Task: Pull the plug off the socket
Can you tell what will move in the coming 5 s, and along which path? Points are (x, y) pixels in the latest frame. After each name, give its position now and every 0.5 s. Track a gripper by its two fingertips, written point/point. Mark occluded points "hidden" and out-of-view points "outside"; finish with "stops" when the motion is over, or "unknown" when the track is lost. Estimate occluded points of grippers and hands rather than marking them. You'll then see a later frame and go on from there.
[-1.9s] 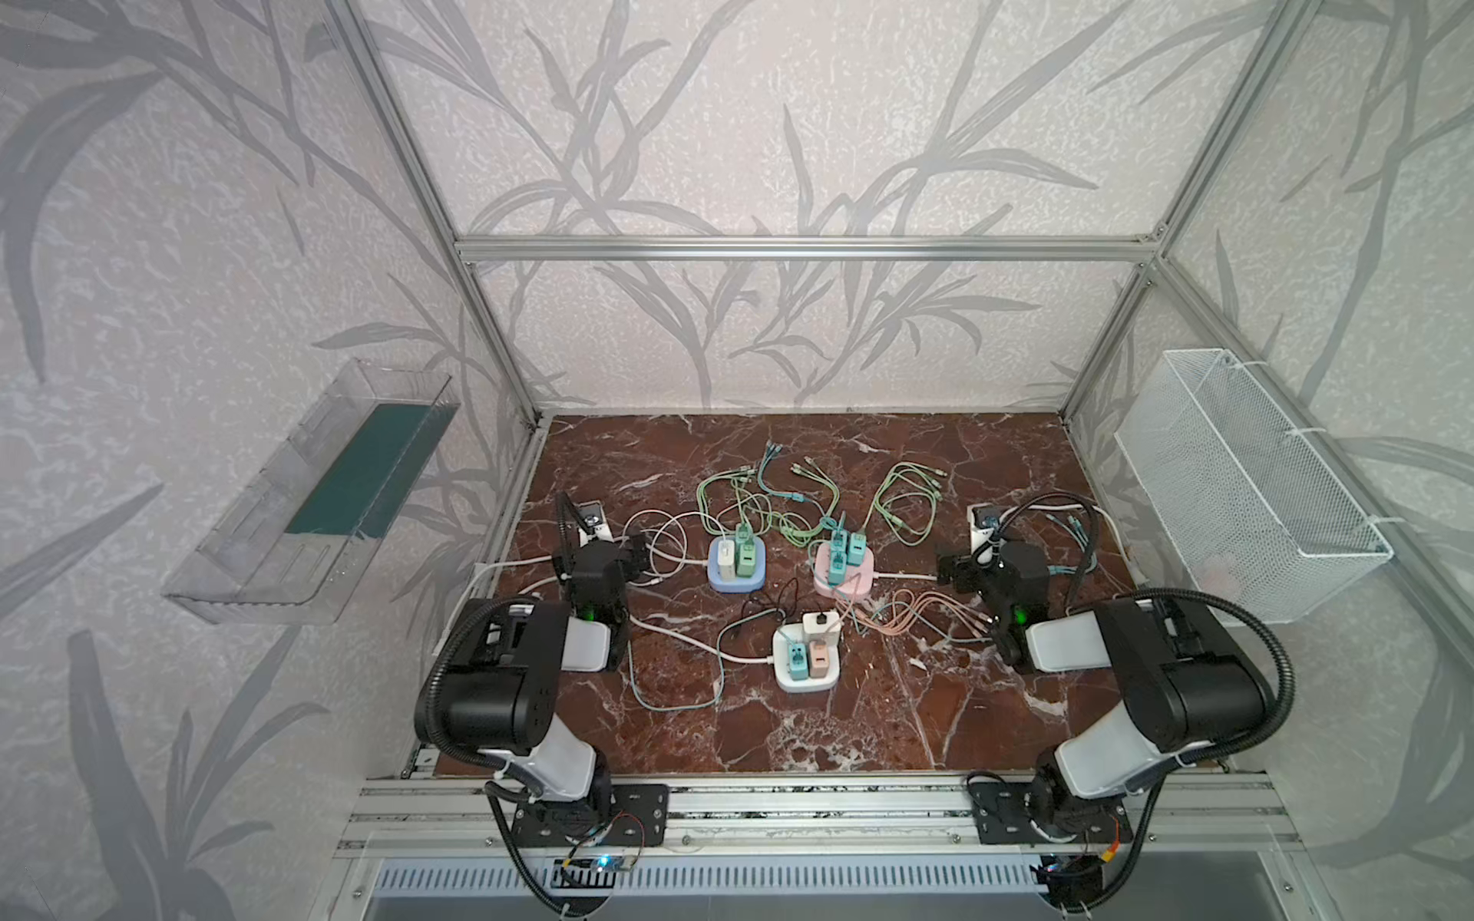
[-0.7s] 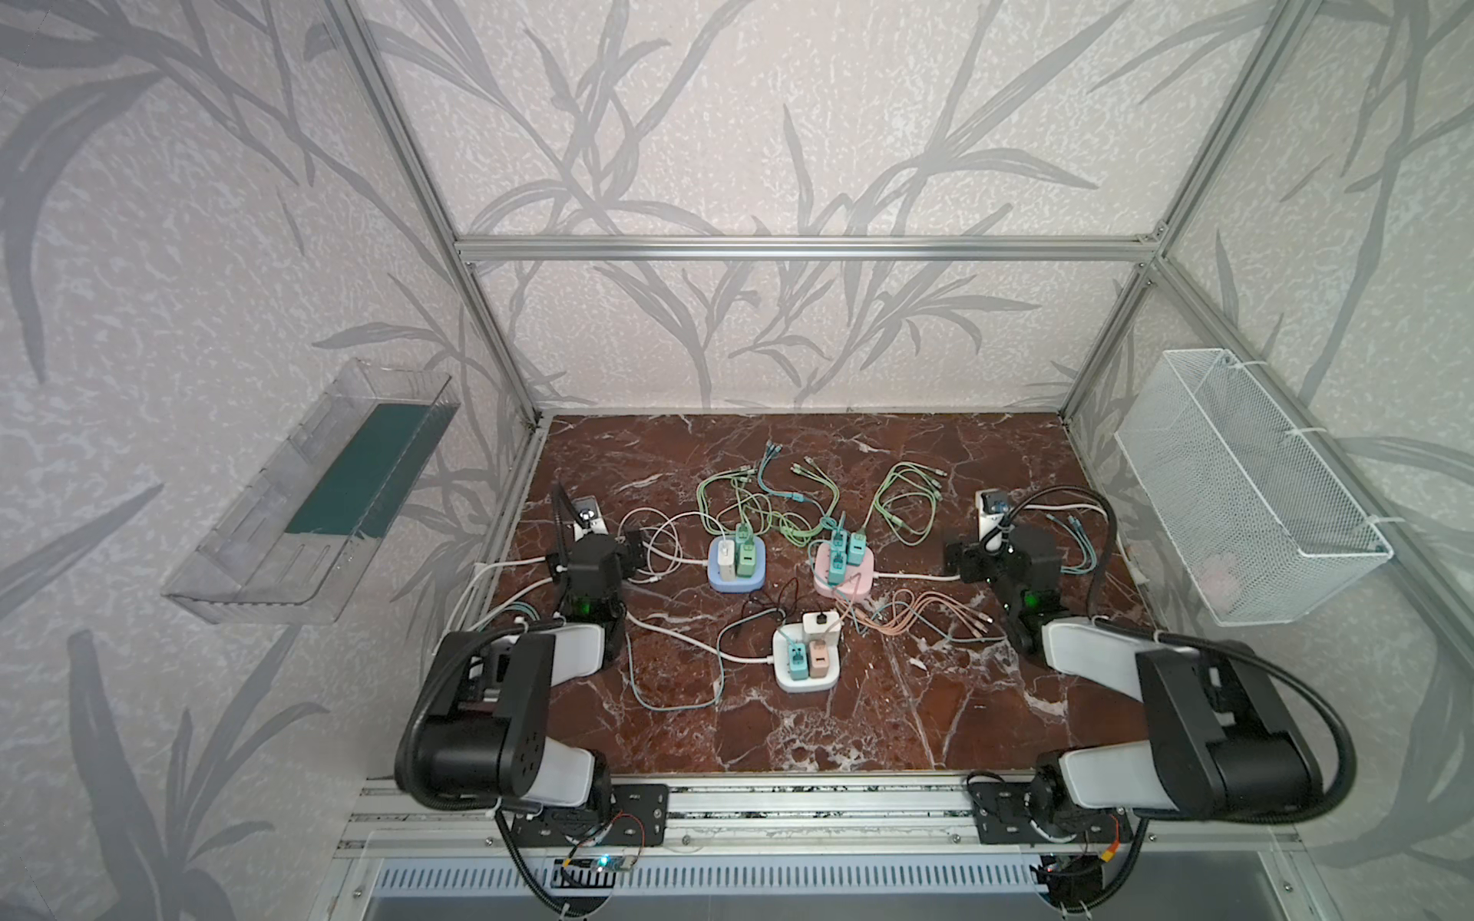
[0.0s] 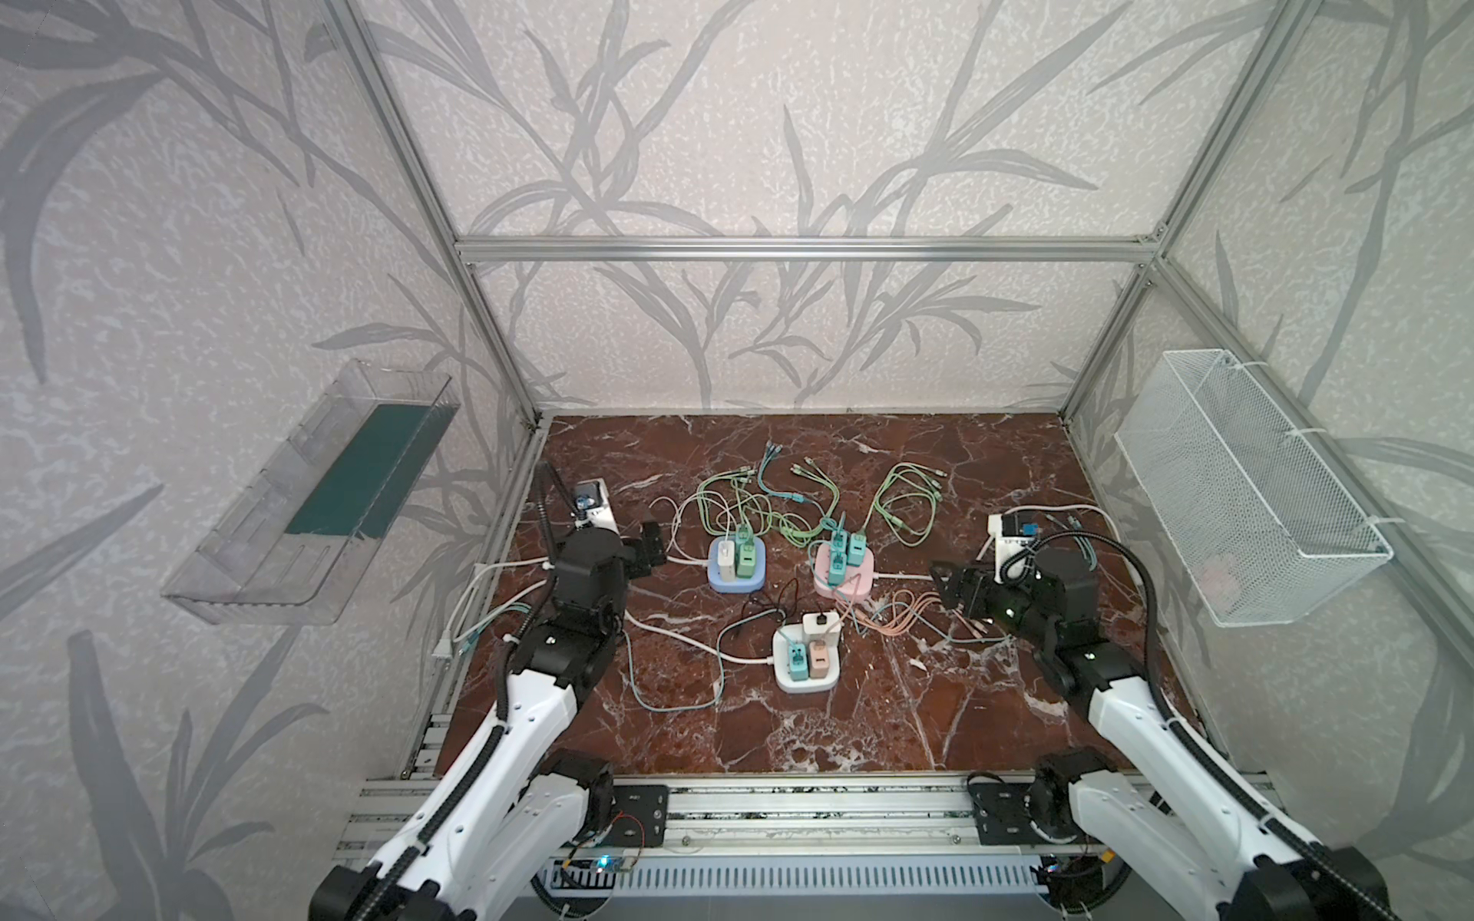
robot's left gripper: (588, 522)/(649, 512) (683, 569)/(735, 583) (741, 628)/(775, 653) (777, 654)/(800, 681) (794, 646)/(815, 678) (807, 649)/(822, 675) (826, 642)/(839, 662) (823, 638)/(841, 666) (817, 646)/(835, 675) stops
robot's right gripper: (929, 562)/(965, 562) (871, 635)/(899, 629) (844, 664)/(870, 656) (836, 660)/(859, 653) (835, 662)/(855, 656) (837, 655)/(857, 651) (847, 642)/(866, 639) (847, 645)/(866, 642) (847, 647)/(867, 643) stops

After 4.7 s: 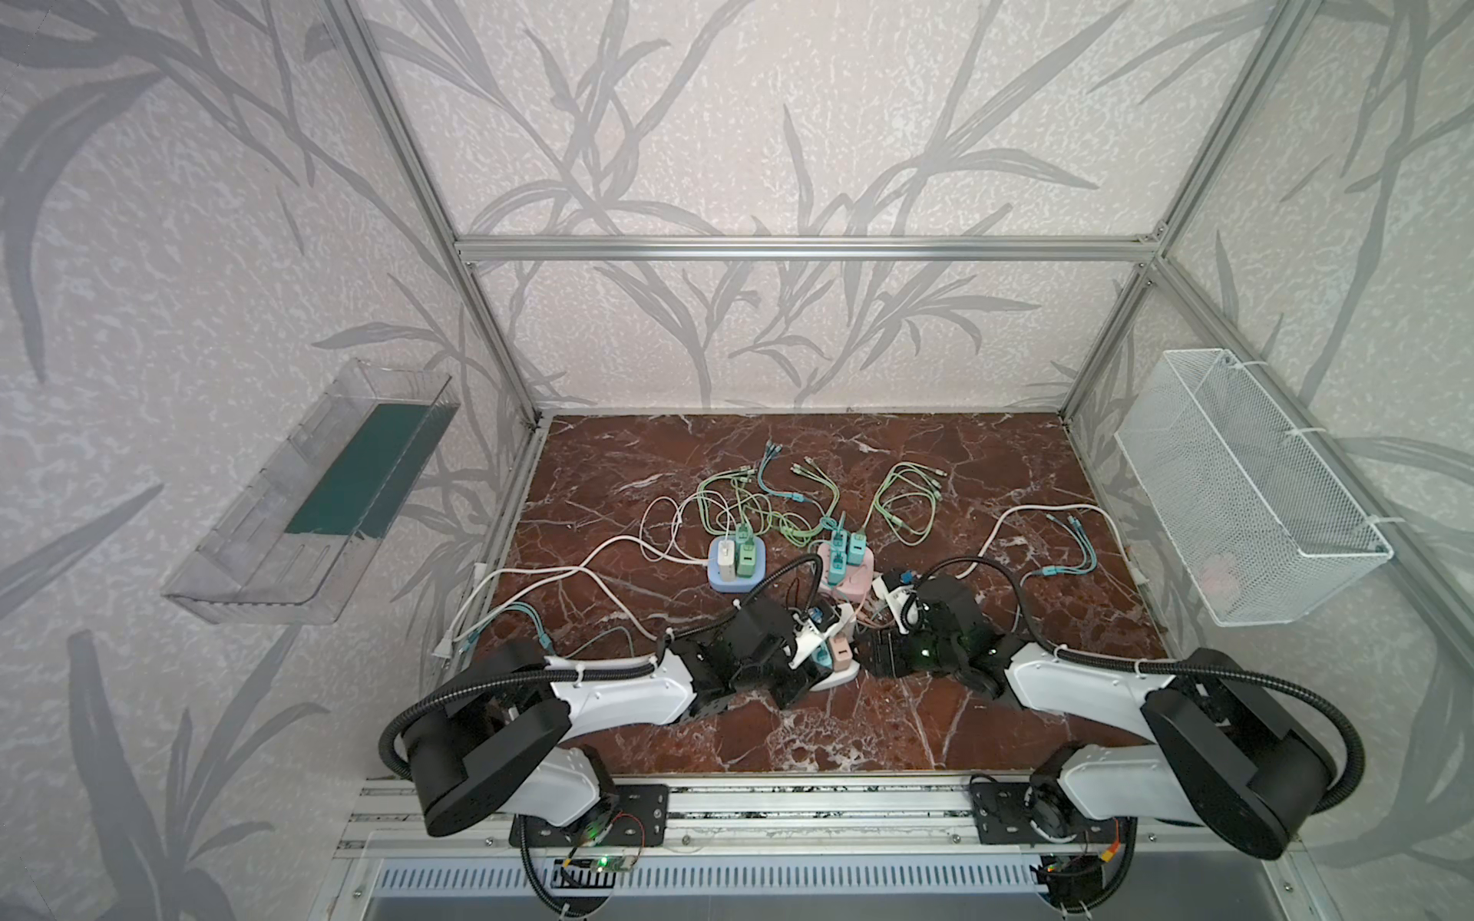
teal plug: (822, 656) (823, 657) (825, 659) (825, 659) (826, 659) (827, 659) (822, 647) (815, 643) (781, 649) (761, 651) hidden
robot's left gripper: (818, 654)/(831, 676) (821, 655)/(832, 676) (822, 656)/(834, 676) (824, 656)/(835, 676) (823, 656)/(835, 675) (823, 655)/(834, 675) (820, 644)/(832, 661) (817, 641)/(830, 659) (776, 645)/(791, 660) (748, 657)/(766, 669) (749, 644)/(768, 654)

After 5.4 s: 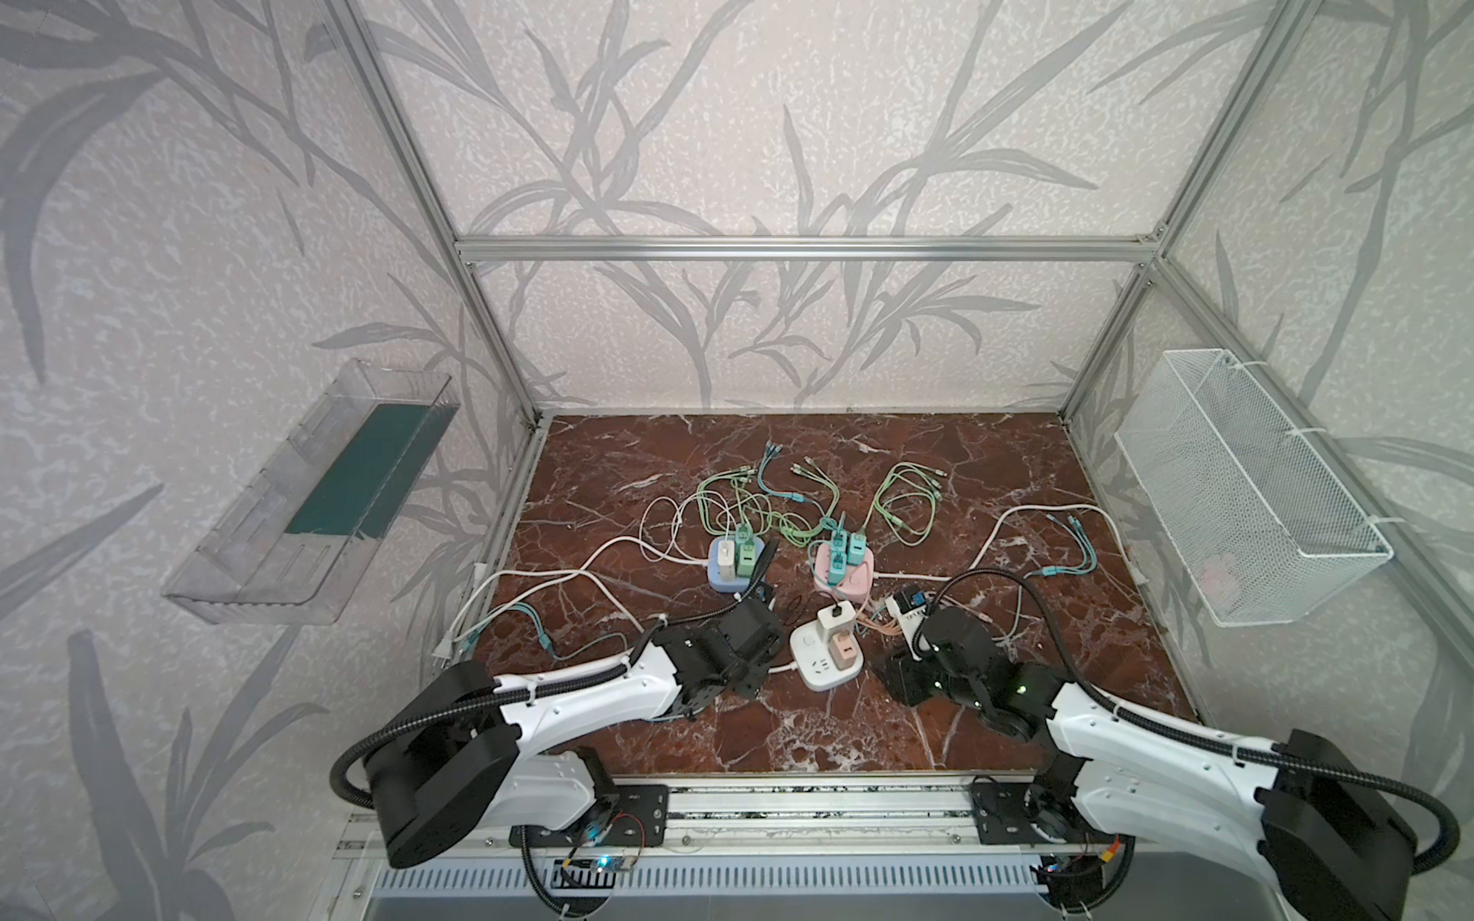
robot's left gripper: (741, 652)/(760, 662) (740, 646)/(759, 657) (740, 648)/(759, 658) (735, 645)/(765, 661) (760, 643)/(783, 656) (793, 654)/(810, 666) (795, 655)/(815, 668) (795, 649)/(817, 663) stops
robot's right gripper: (870, 662)/(892, 652) (870, 662)/(894, 650) (866, 666)/(890, 652) (865, 666)/(890, 651) (854, 667)/(881, 649) (835, 669)/(861, 651) stops

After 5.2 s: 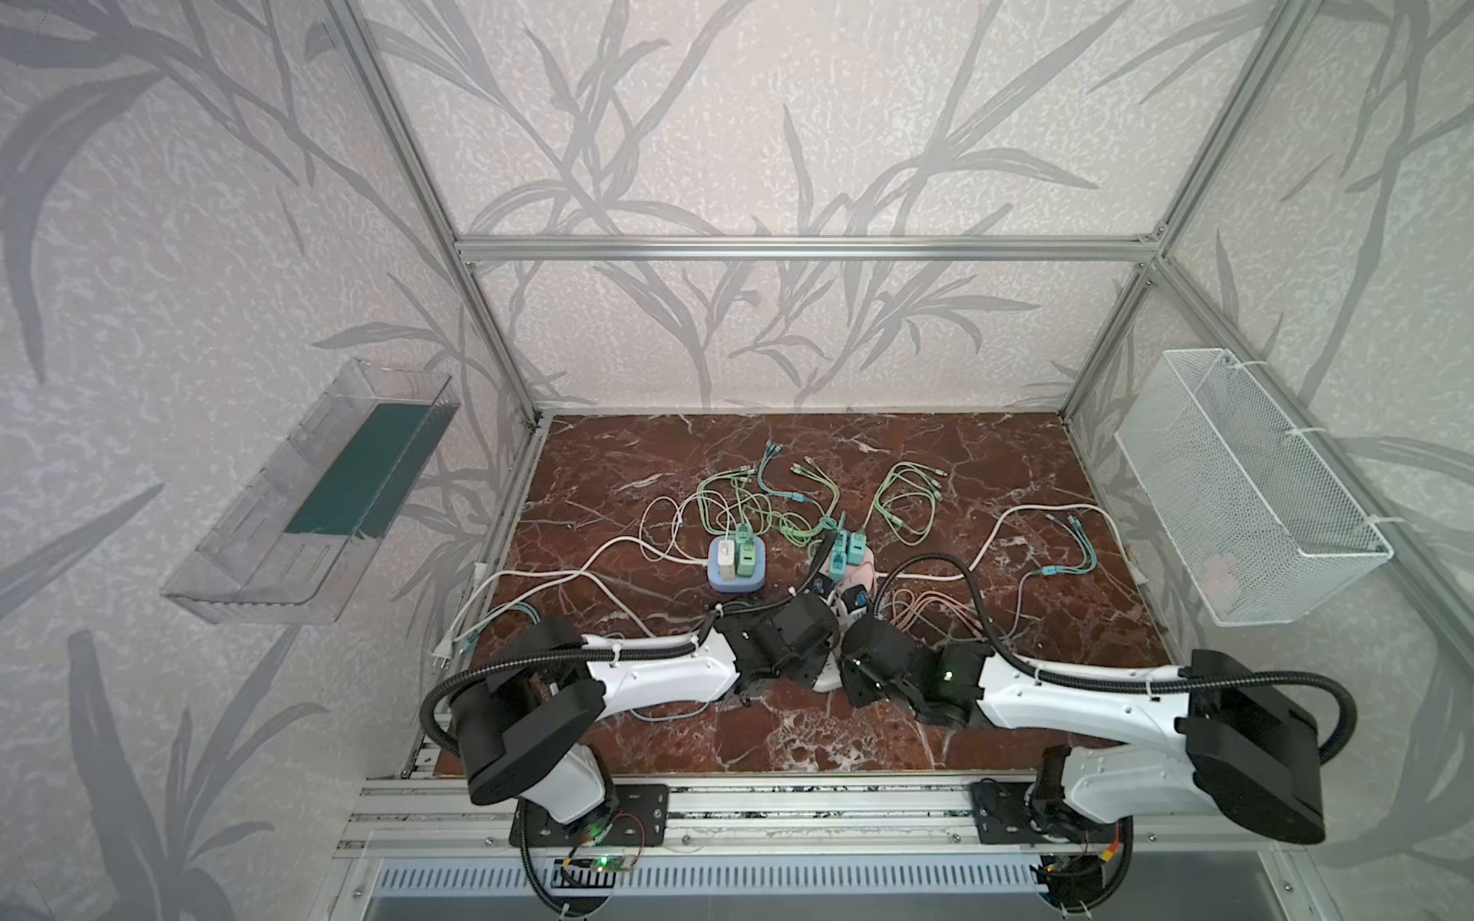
pink plug: hidden hidden hidden hidden hidden (866, 638) (895, 651) (900, 663) (898, 669) stops
robot's right gripper: (838, 662)/(851, 656) (842, 662)/(855, 657) (847, 659)/(860, 655) (843, 665)/(857, 658) (842, 656)/(856, 650) (857, 655)/(870, 650) (887, 669)/(899, 667) (893, 682)/(904, 683) (888, 683)/(899, 684) (892, 682)/(912, 686) (899, 685)/(923, 691)

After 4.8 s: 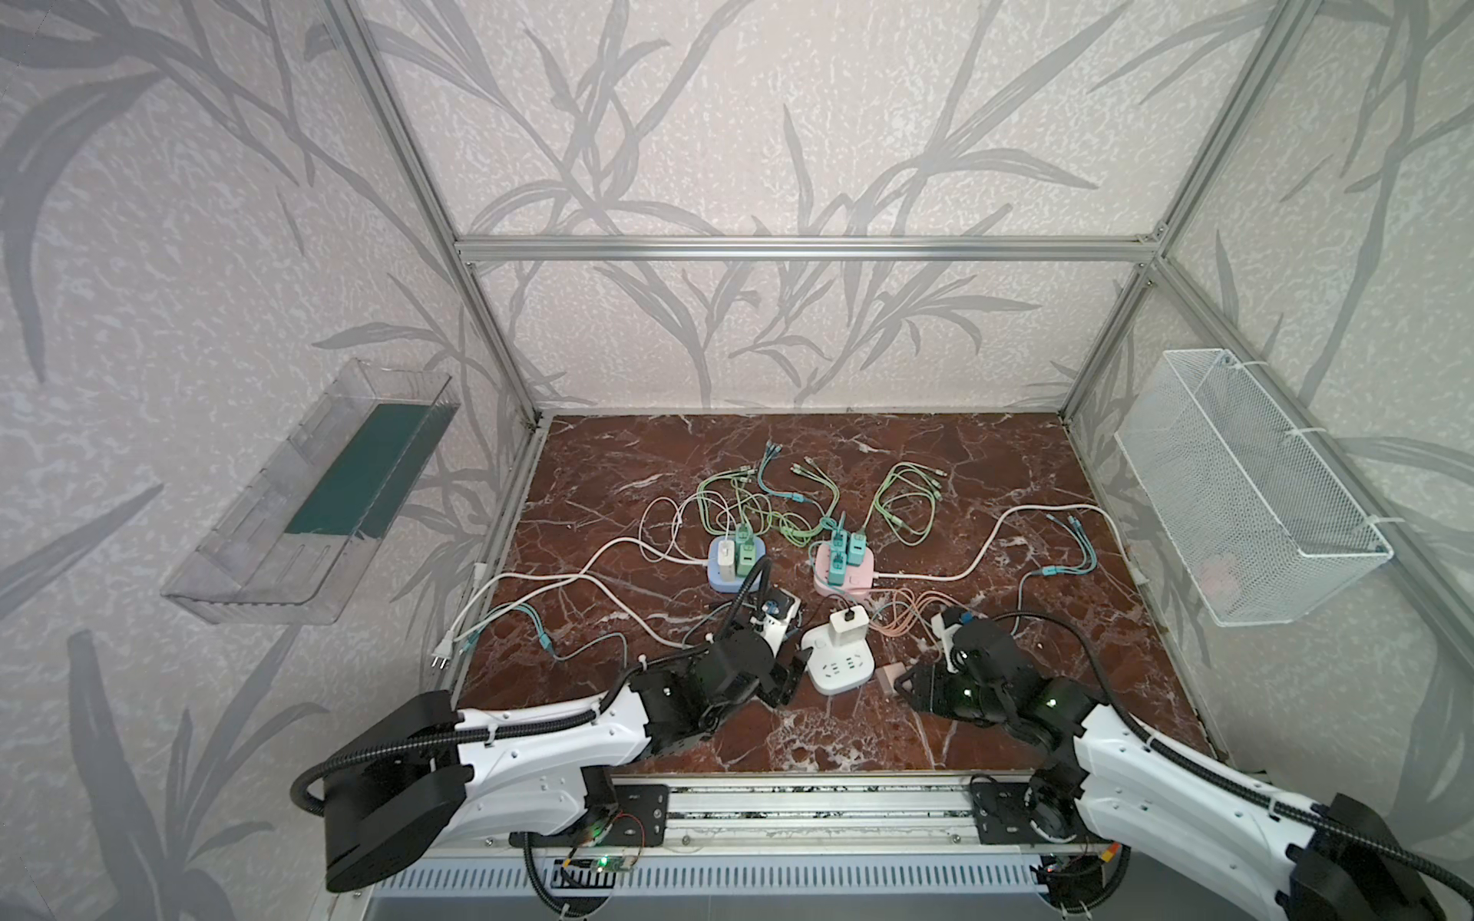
robot's left gripper: (775, 627)/(812, 653) (775, 628)/(811, 653) (771, 628)/(812, 653) (762, 630)/(813, 660) (760, 632)/(811, 663) (762, 638)/(811, 669) (767, 645)/(815, 678) (780, 641)/(825, 670) (788, 655)/(821, 675) (798, 654)/(827, 671) (805, 653)/(827, 664)
robot's right gripper: (896, 684)/(918, 689) (901, 681)/(927, 686) (894, 667)/(922, 662) (847, 661)/(896, 636) (831, 645)/(880, 621) (830, 632)/(868, 616) (828, 630)/(857, 618) (822, 639)/(851, 626) stops

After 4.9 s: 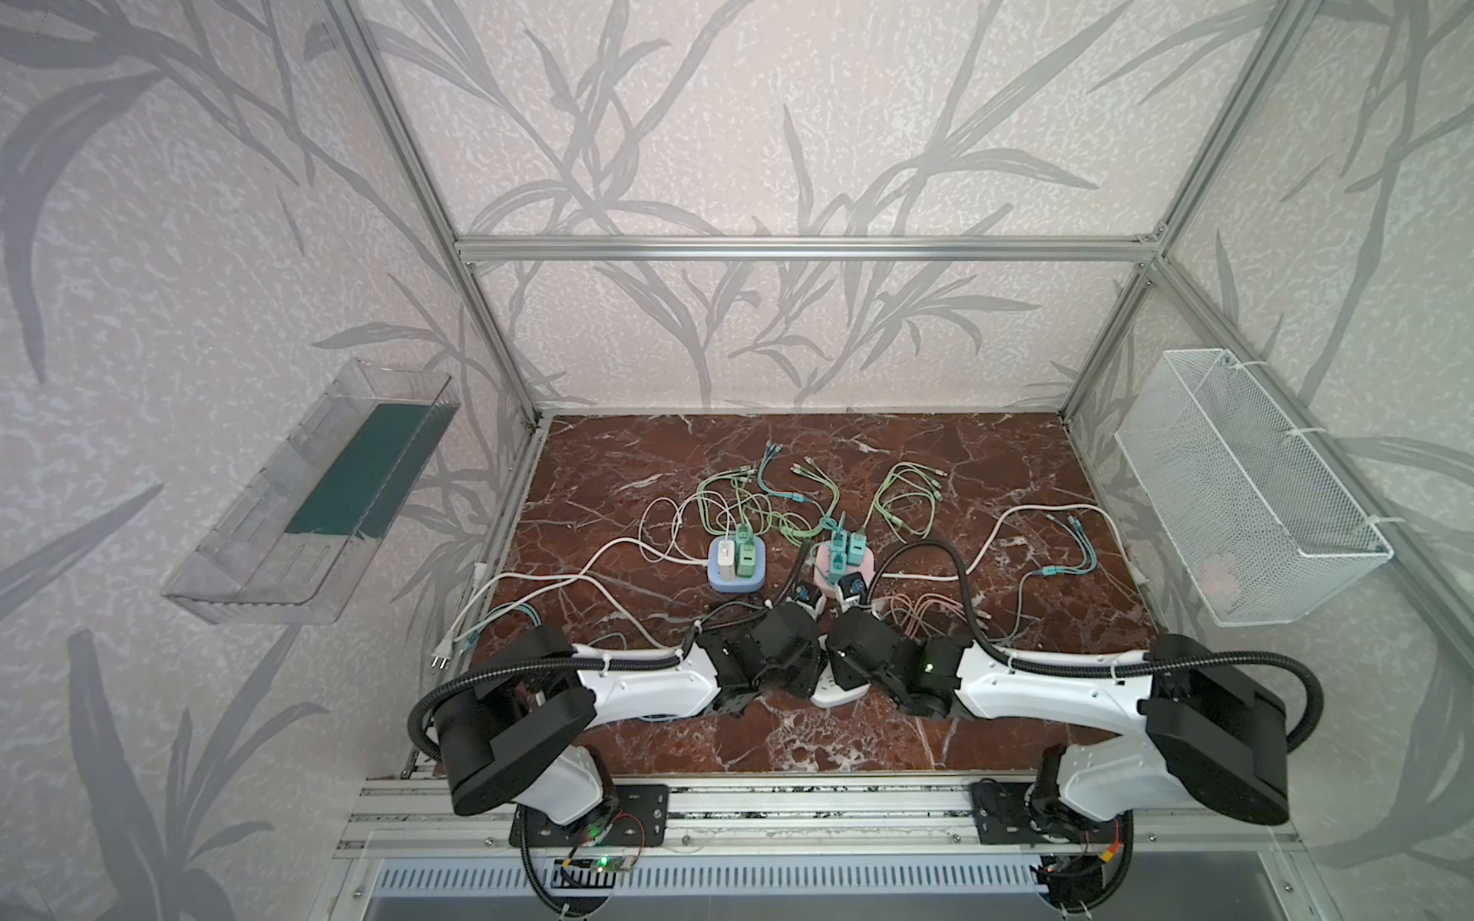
robot's left gripper: (804, 653)/(828, 666) (808, 652)/(827, 661) (807, 651)/(827, 661) (807, 651)/(826, 660) (806, 650)/(826, 660) (796, 654)/(818, 665) (783, 660)/(807, 674) (768, 639)/(802, 657) (718, 606)/(765, 618) (698, 574)/(742, 578) (701, 567)/(738, 570)
robot's right gripper: (827, 644)/(858, 634) (830, 644)/(860, 633) (831, 644)/(861, 631) (832, 643)/(863, 631) (834, 637)/(865, 626) (848, 634)/(879, 623) (866, 643)/(896, 634) (874, 653)/(904, 644) stops

